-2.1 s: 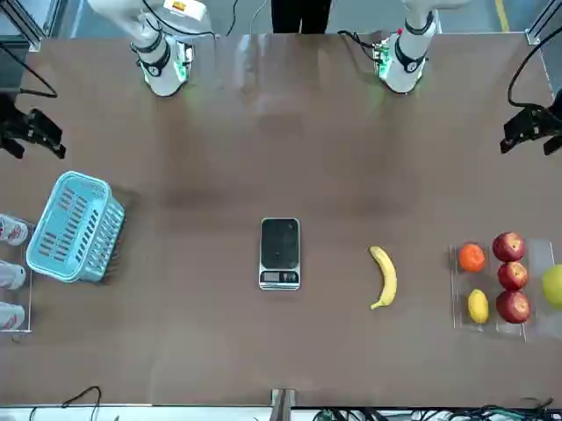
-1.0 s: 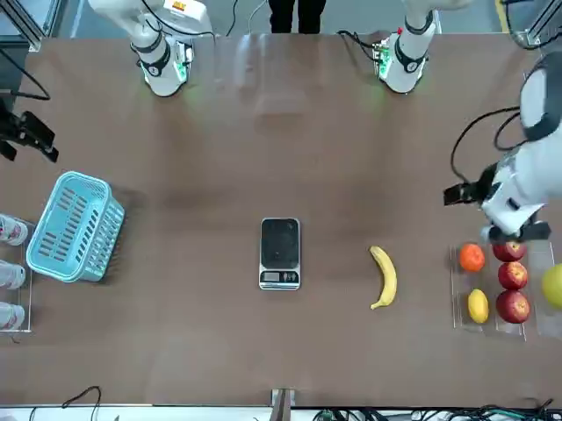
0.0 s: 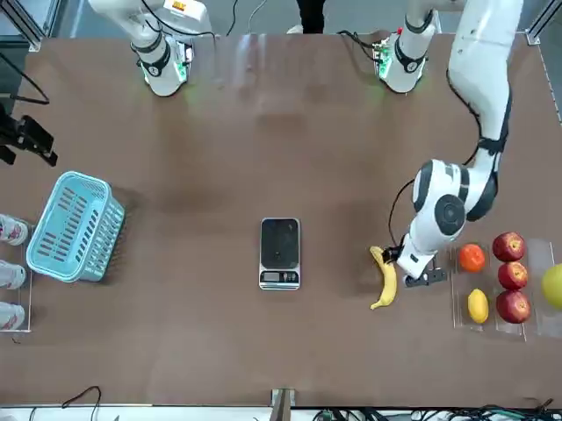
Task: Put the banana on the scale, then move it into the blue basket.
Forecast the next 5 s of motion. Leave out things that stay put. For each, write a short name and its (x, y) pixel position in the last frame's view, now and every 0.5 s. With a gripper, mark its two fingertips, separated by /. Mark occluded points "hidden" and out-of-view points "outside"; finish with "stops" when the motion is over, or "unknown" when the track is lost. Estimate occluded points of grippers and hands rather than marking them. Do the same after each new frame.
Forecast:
yellow banana: (387, 277) (387, 277) (387, 277) (389, 279) (357, 259) (318, 247) (290, 246) (283, 245) (281, 241) stops
left gripper: (54, 165)/(11, 163) (54, 169)/(12, 168) (55, 171)/(13, 170) (56, 172)/(14, 170) (57, 172)/(14, 171) (57, 174)/(15, 173) (58, 176)/(16, 175) (59, 177)/(17, 175) (59, 177)/(17, 175) (62, 177)/(19, 179) (106, 202)/(67, 206)
right gripper: (397, 272)/(425, 273) (390, 281)/(417, 278) (381, 282)/(407, 280) (385, 282)/(399, 281) (353, 264)/(367, 260) (314, 251)/(328, 248) (286, 250)/(299, 246) (278, 249)/(293, 245) (274, 245)/(294, 240) (279, 246)/(302, 240) (344, 249)/(372, 243)

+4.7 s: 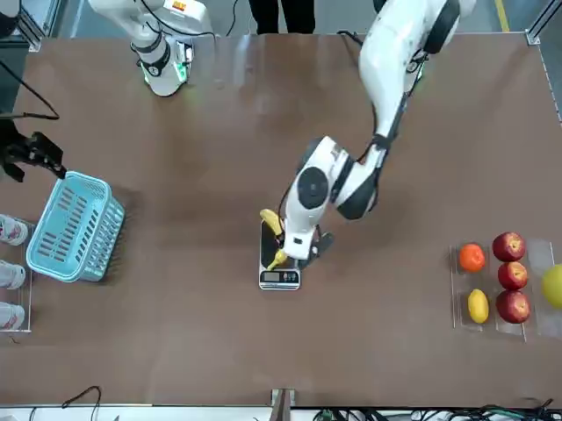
yellow banana: (280, 239) (280, 239) (280, 239) (280, 239) (280, 239) (282, 240) (259, 251) (150, 250) (69, 230) (64, 226) (79, 236)
left gripper: (64, 177)/(21, 181) (134, 218)/(98, 223) (224, 228)/(192, 235) (296, 235)/(268, 244) (294, 236)/(271, 243) (292, 237)/(276, 242) (267, 248)/(254, 253) (162, 241)/(148, 245) (81, 225)/(68, 228) (70, 221)/(52, 224) (74, 224)/(49, 227)
right gripper: (283, 248)/(307, 241) (385, 250)/(415, 245) (448, 214)/(485, 207) (495, 178)/(537, 170) (493, 164)/(535, 161) (494, 165)/(536, 163) (495, 166)/(537, 164) (502, 167)/(544, 164) stops

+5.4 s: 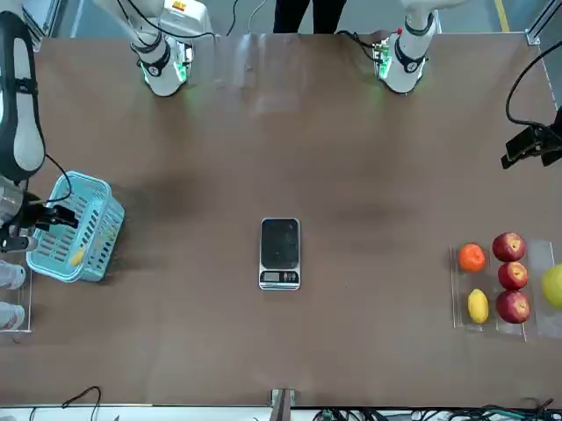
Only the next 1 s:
left gripper: (77, 225)/(47, 229) (80, 212)/(45, 215) (66, 168)/(25, 169)

